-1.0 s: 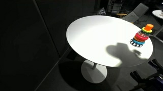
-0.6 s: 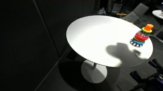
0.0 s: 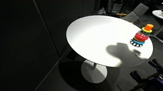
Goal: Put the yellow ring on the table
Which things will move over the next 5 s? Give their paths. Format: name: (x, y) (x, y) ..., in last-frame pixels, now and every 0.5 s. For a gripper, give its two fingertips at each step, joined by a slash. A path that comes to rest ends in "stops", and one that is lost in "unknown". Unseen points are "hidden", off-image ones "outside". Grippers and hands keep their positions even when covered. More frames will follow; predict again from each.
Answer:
gripper: outside outside outside/(160, 7) outside/(152, 13) (157, 21)/(145, 21) (156, 27)/(144, 27) (155, 28)/(143, 28) (154, 29)/(142, 29) (153, 30)/(142, 31) (153, 31)/(142, 32) (151, 31)/(142, 32)

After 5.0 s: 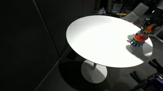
yellow ring: (147, 30) (148, 26) (150, 20) (148, 27) (145, 35) (141, 40) (137, 43) (133, 47) (134, 48) stops
gripper: (151, 31)/(142, 32) (151, 27)/(142, 27) (154, 21)/(144, 22) (150, 28)/(142, 29) (148, 35)/(140, 38) (145, 40)/(136, 42) (141, 42)/(133, 44) (141, 42)/(130, 45) (143, 40)/(132, 43) (151, 36)/(139, 40) (160, 28)/(147, 32)

